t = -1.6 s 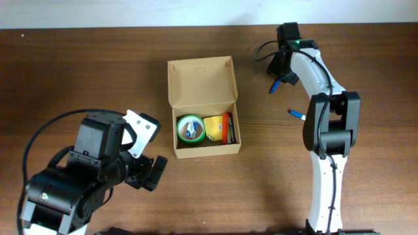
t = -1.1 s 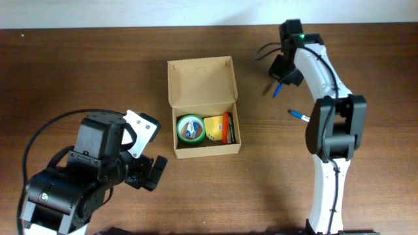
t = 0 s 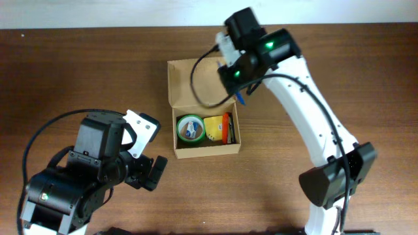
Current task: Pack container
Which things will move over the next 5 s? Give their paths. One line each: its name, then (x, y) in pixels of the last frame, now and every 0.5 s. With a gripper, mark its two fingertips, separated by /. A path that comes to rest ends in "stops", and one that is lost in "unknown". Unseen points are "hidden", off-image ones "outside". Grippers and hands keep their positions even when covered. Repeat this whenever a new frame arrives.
blue pen: (231, 84) (221, 95) (211, 107) (203, 116) (203, 117) (202, 116) stops
robot's right gripper: (228, 83)/(228, 83) (211, 104)/(211, 104) (206, 111)/(206, 110) (203, 115)/(203, 114) (201, 116)/(200, 111) (201, 117)/(201, 109) (201, 113)/(202, 107) (198, 102)/(200, 95) (198, 97)/(198, 97) (199, 81)/(199, 81) (269, 63)/(269, 63)

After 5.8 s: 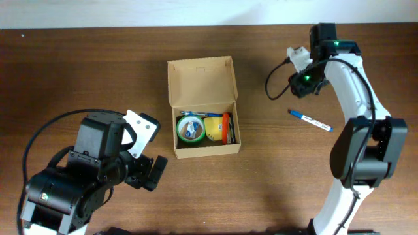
white marker with blue cap: (311, 120) (311, 120) (311, 120) (311, 120) (311, 120) (311, 120) (307, 122) (303, 123) (299, 124) (296, 121) (281, 117)
robot's right gripper: (294, 94)/(306, 88) (296, 113)/(307, 106) (302, 117)/(317, 110) (300, 121)/(314, 114) (300, 122)/(312, 116) (302, 120)/(310, 116) (301, 119)/(306, 117) (299, 119)/(300, 119) (296, 120)/(296, 120) (293, 122)/(293, 122) (287, 102)/(287, 102)

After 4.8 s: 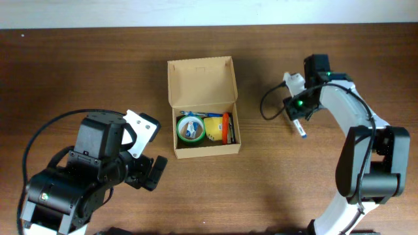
white marker with blue cap: (293, 117) (263, 118) (233, 119) (209, 120) stops
robot's left gripper: (129, 143)/(165, 162) (129, 143)/(165, 162) (129, 143)/(165, 162) (129, 143)/(165, 162) (129, 143)/(165, 162) (128, 140)/(164, 158) (136, 128)/(172, 148) (157, 99)/(181, 110) (148, 81)/(148, 81) (164, 80)/(164, 80) (175, 79)/(175, 79)
robot's right gripper: (290, 113)/(290, 112) (256, 84)/(256, 84) (208, 116)/(208, 116) (201, 120)/(201, 120) (199, 124)/(200, 112) (201, 124)/(203, 117) (234, 80)/(234, 80) (260, 76)/(260, 76) (249, 68)/(249, 68) (243, 73)/(243, 73) (237, 79)/(237, 79)

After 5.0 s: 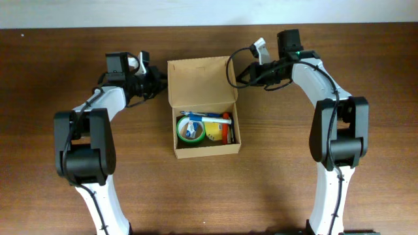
cardboard box with hinged lid: (204, 107) (205, 114) (206, 122) (207, 129) stops
robot's left gripper: (175, 79)/(175, 79) (183, 66)/(183, 66) (185, 75)/(185, 75) (189, 100)/(189, 100) (179, 105)/(179, 105) (191, 127)/(191, 127) (190, 140)/(190, 140) (192, 138)/(192, 138) (153, 130)/(180, 136) (142, 133)/(179, 142) (127, 135)/(166, 140)
robot's right gripper: (237, 79)/(237, 79) (230, 77)/(230, 77) (234, 80)/(234, 80) (238, 108)/(238, 108) (247, 106)/(247, 106) (237, 128)/(237, 128) (236, 143)/(236, 143) (235, 133)/(235, 133) (239, 117)/(259, 98) (239, 118)/(262, 97) (240, 118)/(262, 97)

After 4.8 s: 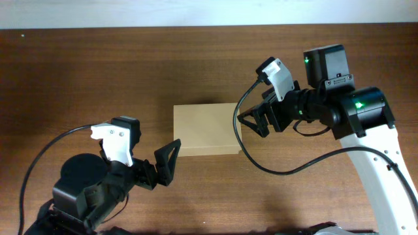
robot's left gripper: (142, 133)/(179, 142) (87, 151)/(129, 147) (98, 167)/(134, 162) (110, 159)/(143, 156) stops
robot's right gripper: (239, 118)/(262, 97) (240, 118)/(262, 97) (240, 118)/(263, 97) (240, 118)/(263, 97) (240, 118)/(263, 97) (240, 118)/(263, 97) (242, 119)/(266, 97) (254, 179)/(276, 148) (254, 201)/(275, 171) (252, 199)/(272, 172) (252, 197)/(273, 171)

